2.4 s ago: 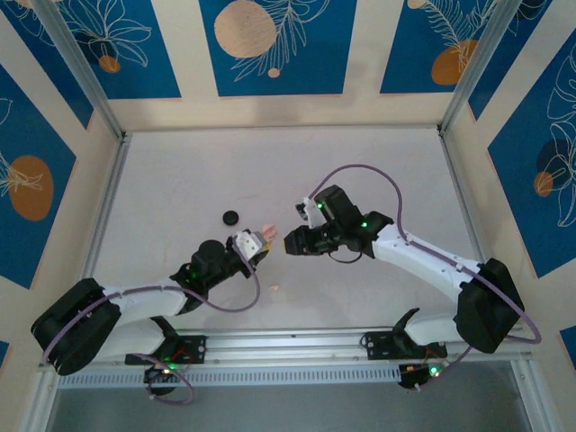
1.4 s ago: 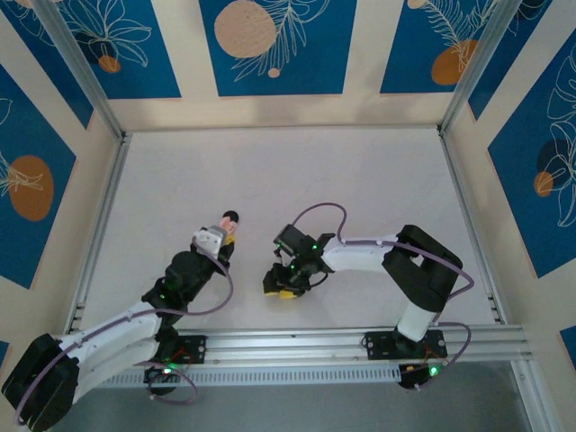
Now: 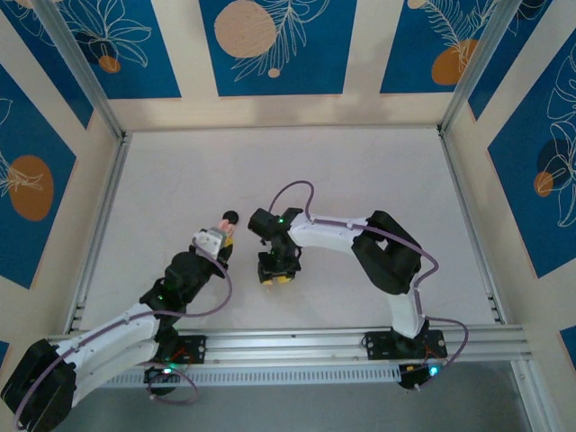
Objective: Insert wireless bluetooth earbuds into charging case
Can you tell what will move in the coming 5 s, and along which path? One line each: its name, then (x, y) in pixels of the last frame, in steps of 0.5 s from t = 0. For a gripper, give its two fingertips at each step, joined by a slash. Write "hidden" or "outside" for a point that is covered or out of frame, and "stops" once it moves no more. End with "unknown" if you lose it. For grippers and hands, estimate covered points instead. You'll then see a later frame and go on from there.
pink charging case: (226, 228) (226, 228) (232, 230) (246, 235) (261, 240) (269, 240) (273, 236) (272, 234) (272, 233) stops
robot's left gripper: (224, 235)/(227, 237) (224, 235)/(227, 237) (224, 236)/(228, 238) (237, 242)/(240, 244) (258, 247)/(260, 249) (271, 245)/(273, 248) (272, 242)/(274, 245) (272, 239)/(274, 241) stops
robot's right gripper: (270, 276)/(282, 275) (268, 277)/(277, 276) (269, 277)/(275, 276) (277, 267)/(282, 267) (289, 240)/(294, 240) (288, 225)/(292, 225) (283, 223)/(287, 222) (282, 223)/(286, 222) (281, 223)/(286, 221) (282, 227)/(287, 225) (276, 229)/(290, 223)

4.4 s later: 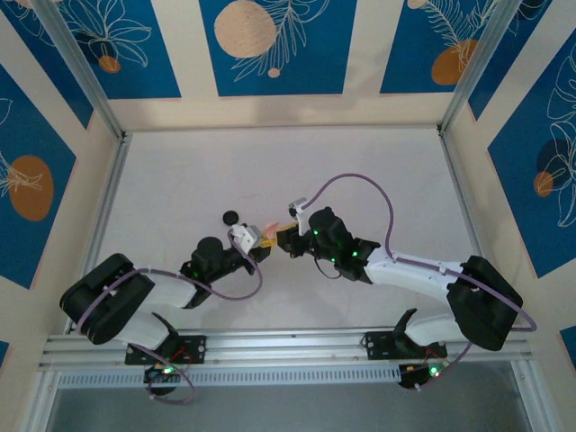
robot's right gripper: (282, 226)/(287, 224) (277, 230)/(288, 225) (278, 223)/(293, 216) (294, 222)/(301, 220) (288, 227)/(291, 227) (285, 227)/(287, 227) (282, 230)/(283, 230) (277, 231)/(278, 231) (277, 231)/(279, 230) (280, 229)/(282, 229) (274, 229)/(276, 228)

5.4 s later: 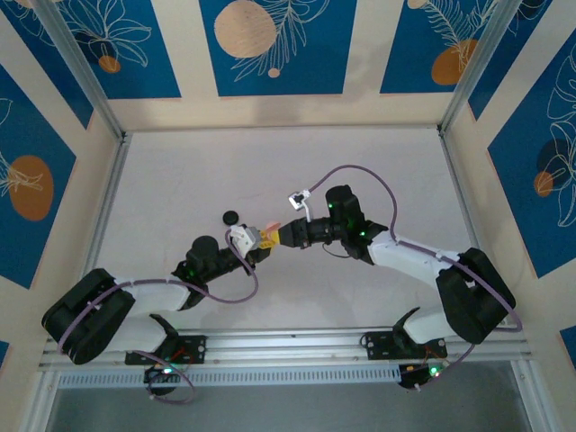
pink charging case: (272, 230) (277, 237) (282, 244) (286, 244) (289, 233) (297, 220) (304, 223) (301, 230) stops
robot's left gripper: (272, 237)/(274, 240) (274, 240)/(276, 243) (286, 248)/(287, 252) (285, 250)/(286, 253) (283, 247)/(284, 250) (294, 222)/(296, 223) (308, 226)/(310, 226) (303, 234)/(307, 232) (289, 237)/(298, 233) (214, 198)/(246, 197) (156, 222)/(190, 220)
robot's right gripper: (273, 229)/(275, 228) (277, 224)/(283, 221) (288, 225)/(295, 217) (286, 236)/(291, 228) (305, 230)/(310, 224) (333, 213)/(341, 215) (333, 218)/(341, 220) (336, 219)/(344, 221) (337, 220)/(346, 222) (354, 197)/(380, 202) (380, 191)/(408, 198)

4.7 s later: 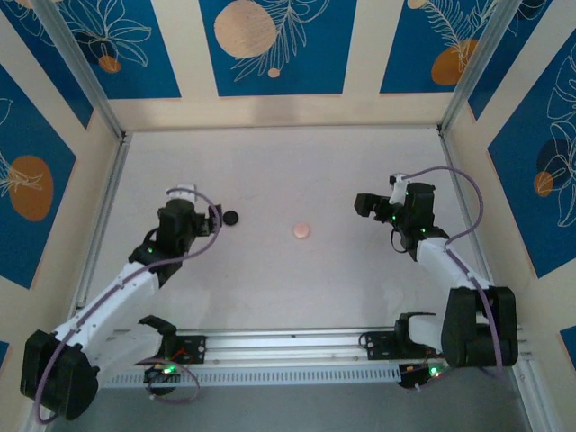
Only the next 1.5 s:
robot's left gripper: (177, 207)/(212, 206) (158, 225)/(191, 224) (161, 203)/(193, 201) (166, 205)/(197, 204)
robot's right gripper: (367, 194)/(395, 200) (379, 197)/(406, 202) (367, 199)/(395, 200) (367, 198)/(395, 199)

